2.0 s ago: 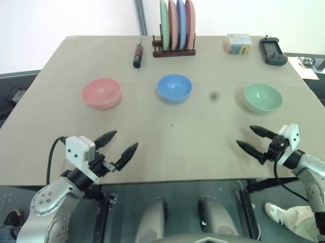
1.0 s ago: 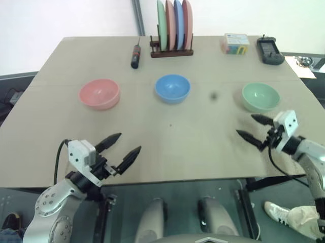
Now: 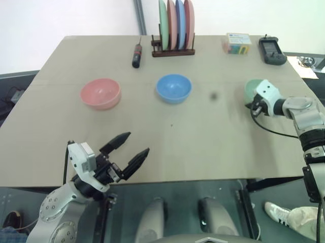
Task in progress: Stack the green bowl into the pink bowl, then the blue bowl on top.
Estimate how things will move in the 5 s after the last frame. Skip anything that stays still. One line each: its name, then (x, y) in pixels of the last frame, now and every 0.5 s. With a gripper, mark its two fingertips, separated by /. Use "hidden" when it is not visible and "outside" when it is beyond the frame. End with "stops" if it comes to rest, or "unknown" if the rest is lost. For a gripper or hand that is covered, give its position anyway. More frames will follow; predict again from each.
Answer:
green bowl: (263, 95) (220, 103) (174, 131) (172, 128) (172, 127) (172, 127) (172, 127) (171, 124) (191, 115) (207, 103) (209, 102)
left gripper: (131, 132)/(149, 148) (131, 130)/(150, 147) (131, 130)/(149, 147) (130, 130)/(148, 147) (129, 129)/(148, 146) (128, 127)/(146, 144) (126, 125)/(144, 142) (126, 125)/(144, 141) (126, 126)/(144, 142) (126, 124)/(145, 141) (112, 116)/(133, 129)
right gripper: (250, 101)/(245, 105) (215, 109)/(211, 120) (170, 127)/(175, 150) (176, 120)/(180, 146) (187, 118)/(191, 144) (184, 119)/(188, 145) (181, 120)/(183, 145) (177, 131)/(179, 142) (192, 129)/(192, 134) (206, 117)/(206, 129) (209, 88)/(203, 109)

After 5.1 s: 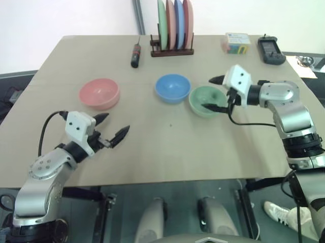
green bowl: (208, 102) (208, 102) (208, 102) (208, 102) (208, 102) (208, 102) (208, 102) (208, 101) (209, 100) (206, 93) (183, 81)
pink bowl: (101, 94) (101, 94) (99, 93) (102, 94) (151, 111) (167, 119) (171, 117) stops
left gripper: (109, 113)/(130, 126) (86, 79)/(107, 95) (100, 92)/(112, 105) (112, 103)/(116, 108) (151, 126)/(154, 130) (167, 128)/(165, 141) (165, 112)/(163, 137) (121, 100)/(138, 120) (93, 110)/(114, 125) (102, 117)/(121, 134) (111, 116)/(127, 135)
right gripper: (209, 81)/(201, 105) (197, 66)/(187, 93) (201, 69)/(190, 95) (203, 69)/(192, 95) (200, 71)/(190, 98) (201, 76)/(190, 103) (204, 85)/(195, 110) (208, 101)/(203, 120) (203, 108)/(202, 114) (201, 105)/(198, 111) (180, 96)/(178, 105)

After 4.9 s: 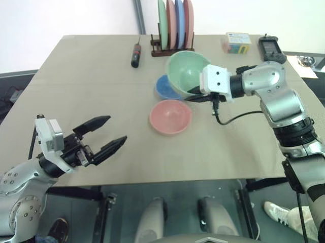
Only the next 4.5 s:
green bowl: (189, 74) (158, 108) (171, 114) (168, 115) (168, 115) (168, 115) (168, 115) (168, 115) (171, 113) (172, 113)
blue bowl: (174, 89) (174, 89) (174, 89) (171, 87) (169, 87) (174, 76) (174, 76) (158, 75) (170, 104) (172, 109)
right gripper: (187, 92)/(184, 99) (153, 115)/(155, 126) (162, 89)/(166, 116) (180, 79)/(184, 102) (177, 80)/(182, 100) (179, 93)/(181, 97) (180, 92)/(182, 96) (174, 95)/(176, 99) (172, 94)/(182, 113) (197, 92)/(203, 119)

